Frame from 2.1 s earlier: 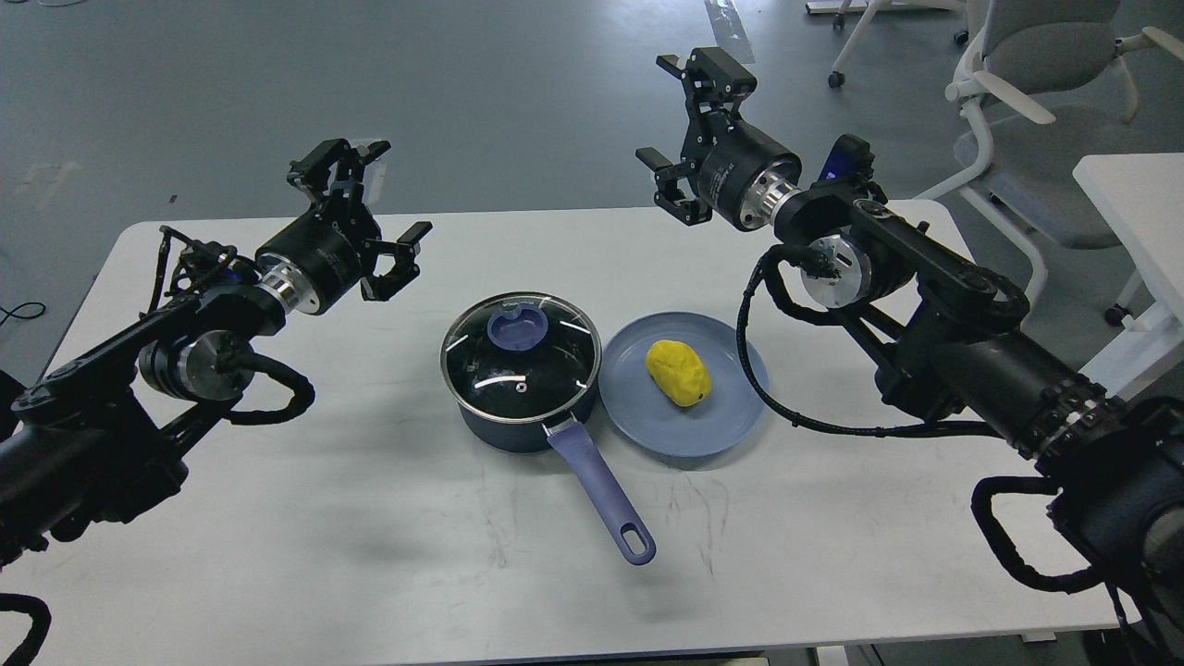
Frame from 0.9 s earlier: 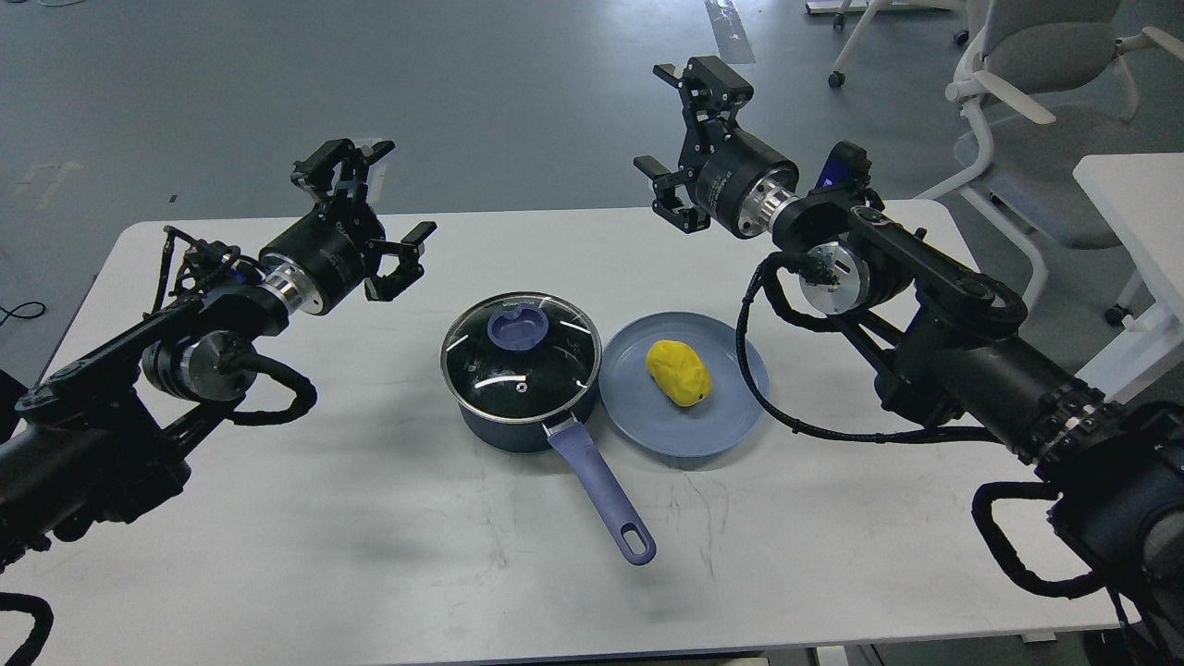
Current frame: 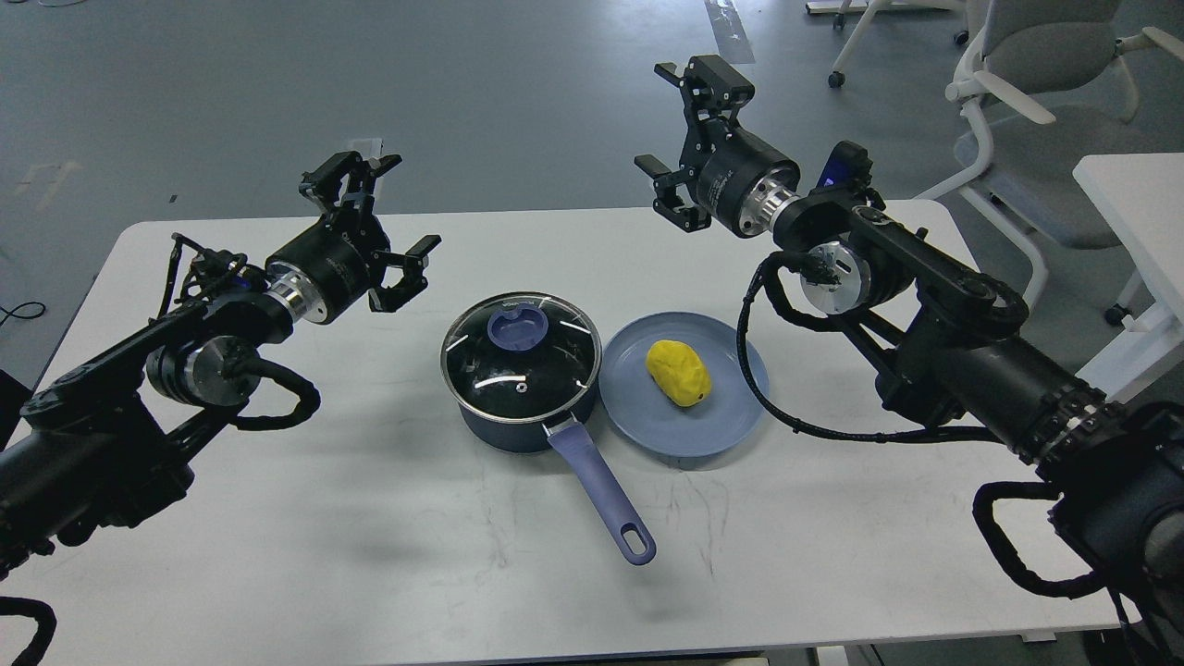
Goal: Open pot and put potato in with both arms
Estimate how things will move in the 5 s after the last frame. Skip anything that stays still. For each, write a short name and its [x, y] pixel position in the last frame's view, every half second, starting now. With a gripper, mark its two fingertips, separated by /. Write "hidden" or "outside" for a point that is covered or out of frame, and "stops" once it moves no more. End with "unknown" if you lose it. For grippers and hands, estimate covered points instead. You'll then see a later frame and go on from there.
robot's left gripper: [383, 158]/[422, 229] [381, 158]/[421, 229] [382, 172]/[418, 243] [436, 101]/[427, 154] [536, 215]/[489, 191] [540, 236]/[489, 183] [540, 277]/[492, 216] [551, 347]/[510, 284] [545, 342]/[503, 284] [550, 352]/[508, 294] [560, 349]/[517, 293]
robot's right gripper: [662, 71]/[641, 155] [662, 71]/[641, 155] [665, 82]/[644, 164] [672, 83]/[649, 165] [688, 83]/[665, 164] [692, 89]/[668, 169] [742, 69]/[706, 149] [777, 64]/[738, 144] [794, 70]/[755, 149] [795, 78]/[756, 156] [794, 87]/[756, 164]

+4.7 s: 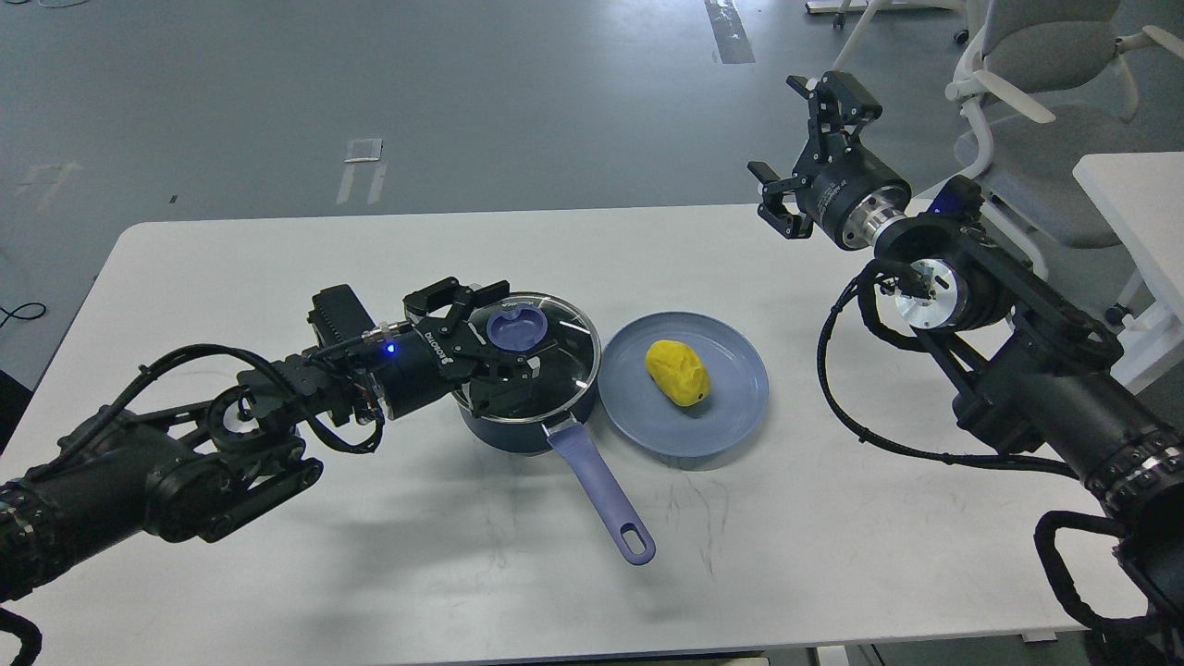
glass lid with blue knob: [520, 352] [520, 352] [521, 349] [530, 338] [516, 293] [466, 251] [381, 322] [361, 356] [346, 386] [343, 396] [337, 401]
robot's left gripper: [556, 346]/[513, 291] [555, 359]/[513, 303] [541, 332]/[530, 318] [549, 333]/[538, 319] [539, 220]/[528, 208] [470, 217]/[470, 217] [392, 284]/[392, 284] [364, 330]/[364, 330] [353, 354]/[352, 353] [361, 375]/[335, 363] [366, 392]/[310, 368]
robot's right gripper: [794, 83]/[756, 161] [794, 96]/[757, 173] [792, 104]/[756, 180] [792, 112]/[756, 187] [790, 105]/[754, 181] [783, 109]/[748, 184] [775, 114]/[741, 189] stops

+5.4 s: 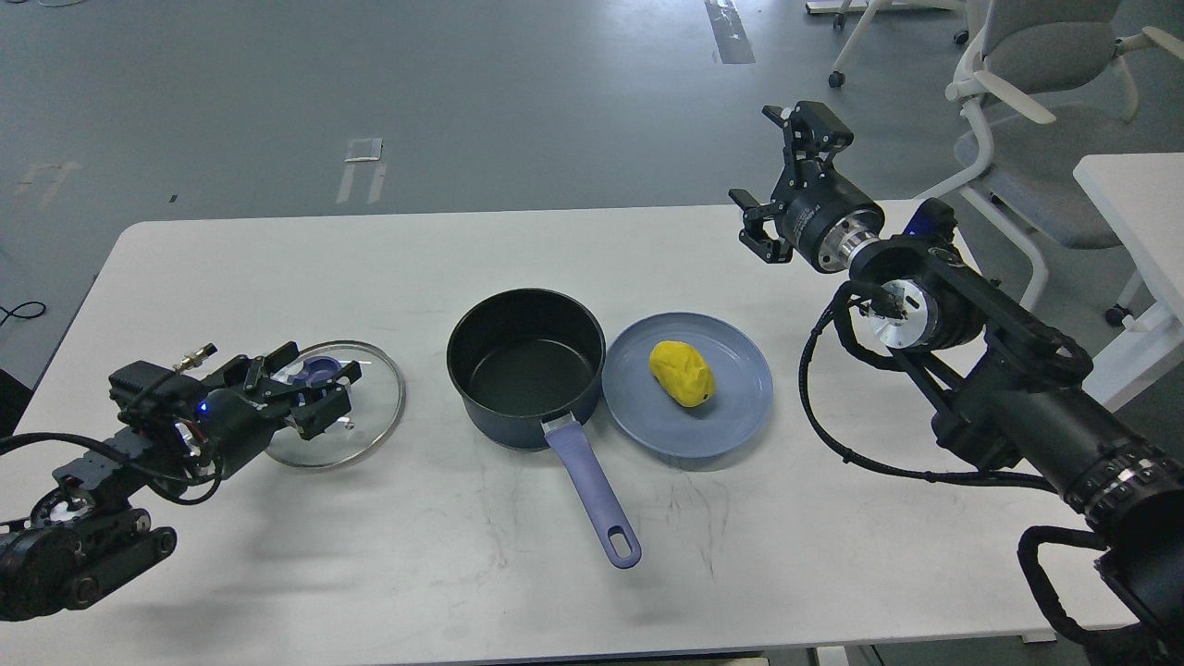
yellow potato: [683, 372] [683, 372] [683, 372] [683, 372] [683, 372] [683, 372] [683, 372] [683, 372] [685, 369] [686, 364] [685, 339]
robot's left gripper: [357, 354]/[300, 337] [342, 217]/[290, 224] [269, 40]/[277, 114] [421, 132]/[448, 209] [376, 122]/[417, 200] [309, 116]/[360, 192] [304, 120]/[356, 197] [302, 122]/[354, 199] [300, 117]/[354, 194] [317, 122]/[371, 199] [311, 122]/[366, 199]
robot's right gripper: [769, 114]/[736, 189] [765, 102]/[732, 179] [771, 91]/[738, 170] [731, 109]/[707, 188] [701, 96]/[678, 178] [644, 143]/[680, 179] [681, 253]/[734, 237] [677, 312]/[728, 285] [663, 355]/[710, 328] [682, 377]/[718, 358] [670, 381]/[694, 368]

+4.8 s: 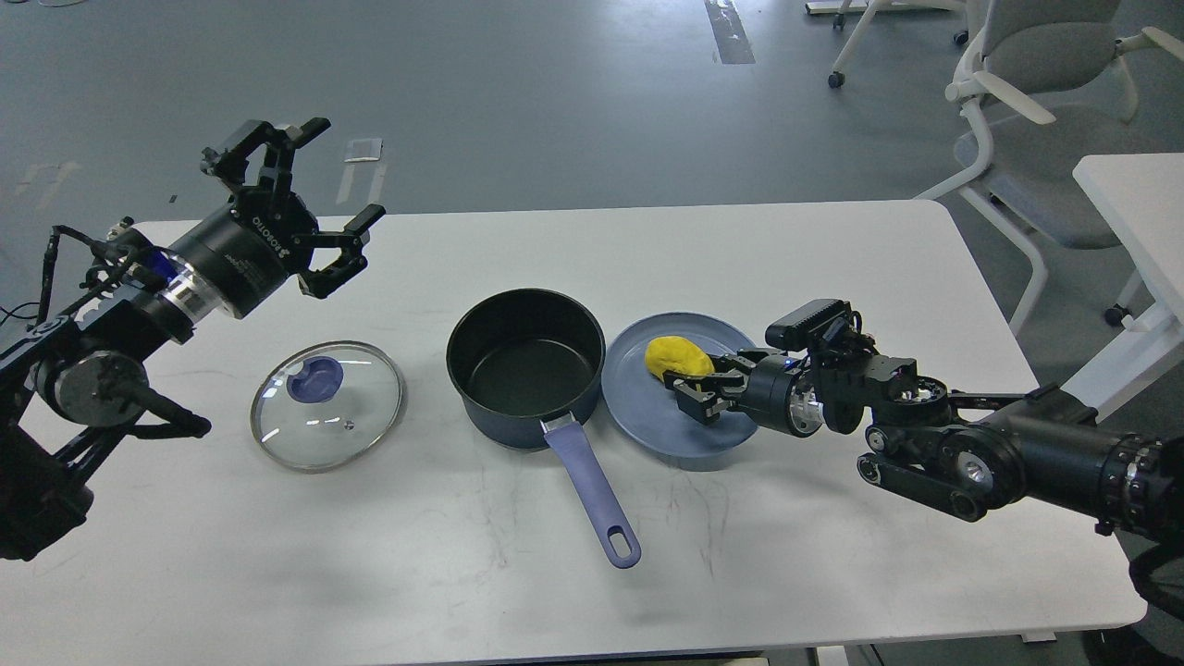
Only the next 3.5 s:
yellow potato: [679, 363] [698, 285] [655, 250] [575, 272] [500, 292] [509, 312] [520, 336] [529, 350]
robot's left gripper: [311, 119]/[366, 197] [299, 115]/[355, 194] [294, 107]/[351, 186] [289, 104]/[347, 184] [269, 99]/[329, 180] stops
robot's right gripper: [672, 381]/[696, 367] [688, 305]/[712, 292] [644, 200]/[667, 185] [539, 270]/[560, 251] [497, 316]/[517, 295] [501, 353]/[548, 305] [479, 226]/[539, 219] [608, 67]/[596, 152]

